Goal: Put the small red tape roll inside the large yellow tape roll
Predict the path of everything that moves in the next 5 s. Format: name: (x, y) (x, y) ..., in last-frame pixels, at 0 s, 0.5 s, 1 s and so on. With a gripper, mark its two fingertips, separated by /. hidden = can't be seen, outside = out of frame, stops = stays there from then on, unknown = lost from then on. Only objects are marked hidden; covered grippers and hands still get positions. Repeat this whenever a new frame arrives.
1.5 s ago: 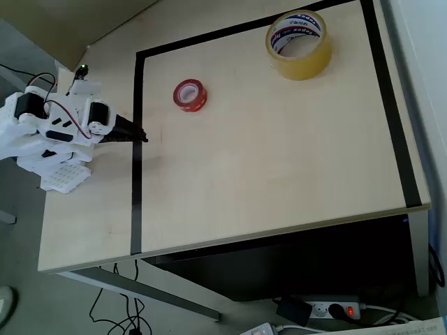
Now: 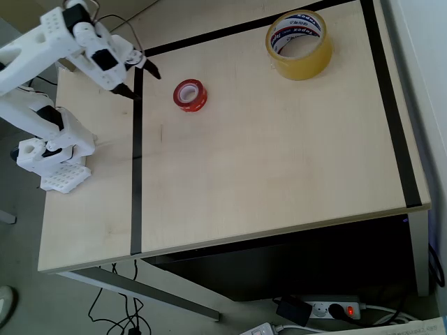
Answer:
gripper: (142, 99)/(159, 81) (166, 99)/(178, 86) (170, 101)/(171, 100) (168, 103)/(168, 103) (166, 108)/(166, 108) (198, 102)/(198, 102) (207, 97)/(207, 97) (157, 82)/(157, 81) (153, 90)/(168, 73) (156, 103)/(171, 86) (171, 109)/(185, 93)

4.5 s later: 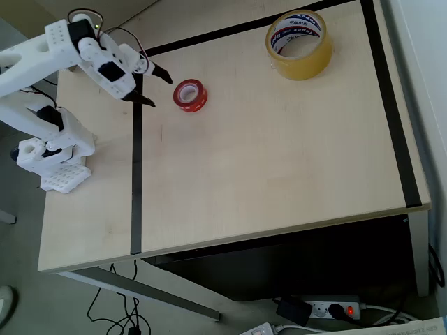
small red tape roll: (190, 96) (190, 89) (189, 82) (199, 57) (223, 20) (252, 17) (277, 38) (300, 48) stops
gripper: (156, 103)/(171, 86) (171, 109)/(185, 93) (175, 111)/(179, 107) (192, 70)/(195, 64) (221, 34)/(224, 28) (248, 19)/(250, 12) (268, 57)/(272, 47) (264, 51)/(272, 31) (208, 63)/(208, 63) (148, 93)/(148, 93) (145, 120)/(145, 120)

